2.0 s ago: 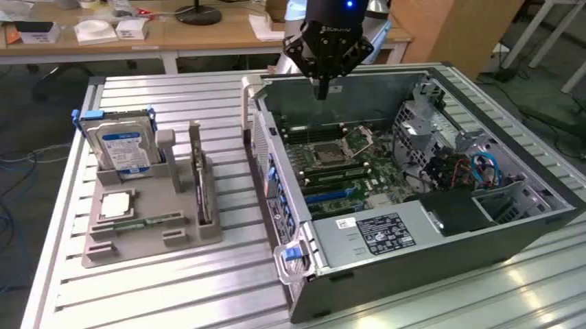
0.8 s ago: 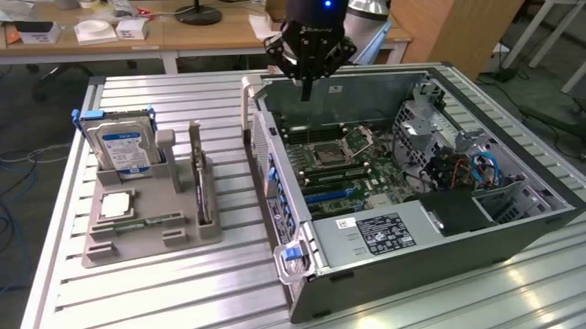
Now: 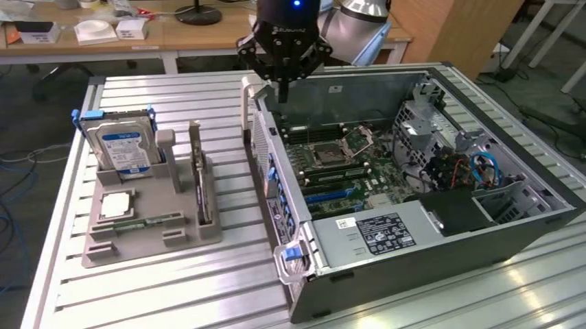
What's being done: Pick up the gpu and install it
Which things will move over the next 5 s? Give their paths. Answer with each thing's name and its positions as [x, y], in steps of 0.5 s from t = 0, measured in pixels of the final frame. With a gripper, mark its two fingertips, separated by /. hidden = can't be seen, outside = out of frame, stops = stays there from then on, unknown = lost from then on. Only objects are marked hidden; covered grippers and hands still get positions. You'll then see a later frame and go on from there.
gripper: [280, 101]/[280, 101] [266, 102]/[266, 102] [251, 103]/[251, 103] [236, 105]/[236, 105] [220, 106]/[220, 106] [206, 108]/[206, 108] [192, 109]/[192, 109] [181, 110]/[181, 110] stops

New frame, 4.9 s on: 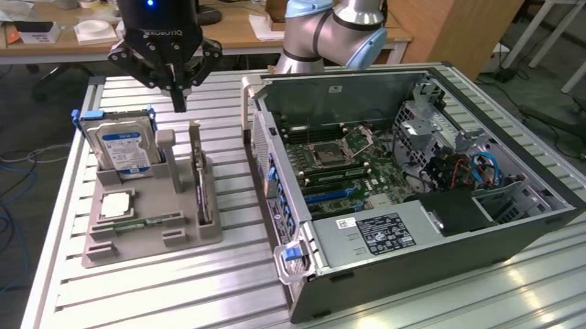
gripper: [181, 110]/[181, 110] [187, 110]/[175, 111] [194, 109]/[167, 111] [196, 110]/[164, 113] [196, 116]/[164, 119] [195, 122]/[163, 125] [196, 126]/[165, 130] [197, 131]/[166, 134] [198, 136]/[167, 139] [199, 140]/[168, 144] [200, 146]/[169, 150]

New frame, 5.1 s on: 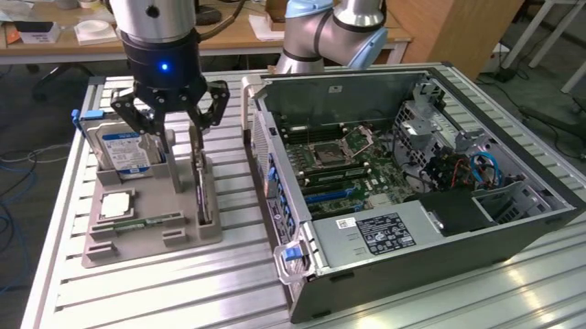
gripper: [200, 147]/[169, 151] [200, 151]/[170, 155] [202, 156]/[172, 159] [202, 160]/[173, 163] [203, 164]/[174, 167] [203, 168]/[175, 171] [207, 172]/[178, 176] [210, 176]/[182, 180] [211, 180]/[184, 184] [212, 184]/[185, 187] [213, 187]/[186, 191]

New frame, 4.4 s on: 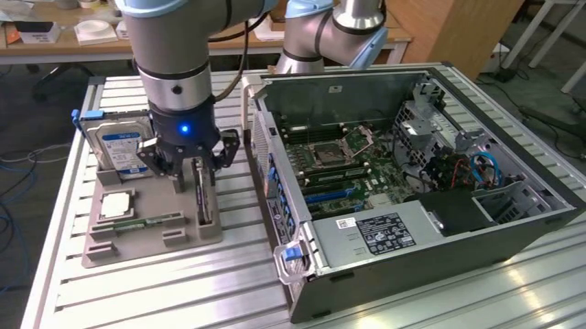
gripper: [212, 183]/[185, 187] [213, 186]/[186, 190] [213, 190]/[187, 193] [214, 191]/[188, 195] [214, 190]/[188, 194] [214, 190]/[188, 194] [214, 190]/[188, 194] [214, 189]/[188, 193] [214, 188]/[188, 191] [213, 188]/[189, 191] [206, 190]/[196, 191]

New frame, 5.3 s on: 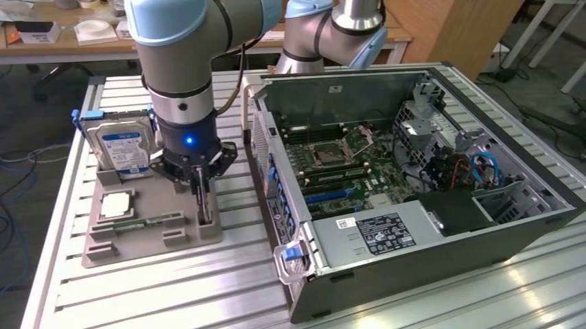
graphics card: [200, 175] [200, 175] [199, 173] [199, 170] [198, 165] [197, 160] [196, 155] [195, 149] [194, 143] [193, 138] [191, 129]
gripper: [206, 190]/[196, 191] [206, 190]/[196, 191] [206, 188]/[196, 189] [205, 183]/[195, 185] [204, 179]/[194, 180] [203, 174]/[193, 175] [203, 169]/[192, 170] [202, 164]/[191, 165] [201, 158]/[190, 160] [200, 153]/[189, 154] [199, 146]/[187, 147]

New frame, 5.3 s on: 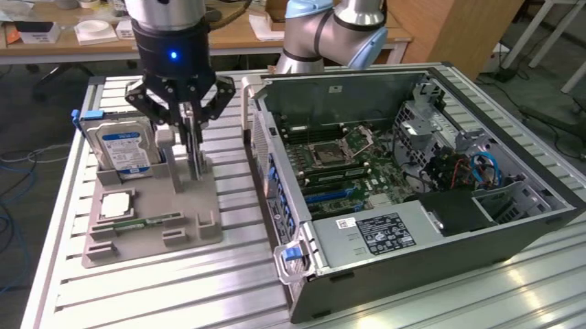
graphics card: [190, 124] [188, 115] [187, 106] [187, 98] [196, 96] [205, 93] [215, 89] [220, 86] [225, 83] [233, 81] [243, 81]
gripper: [198, 140]/[186, 141] [196, 130]/[184, 132] [195, 121]/[182, 122] [193, 110]/[180, 111] [200, 109]/[187, 110] [211, 108]/[198, 109] [220, 106]/[208, 107] [224, 99]/[212, 100] [229, 97]/[217, 98] [235, 97]/[222, 97] [243, 96]/[231, 96]

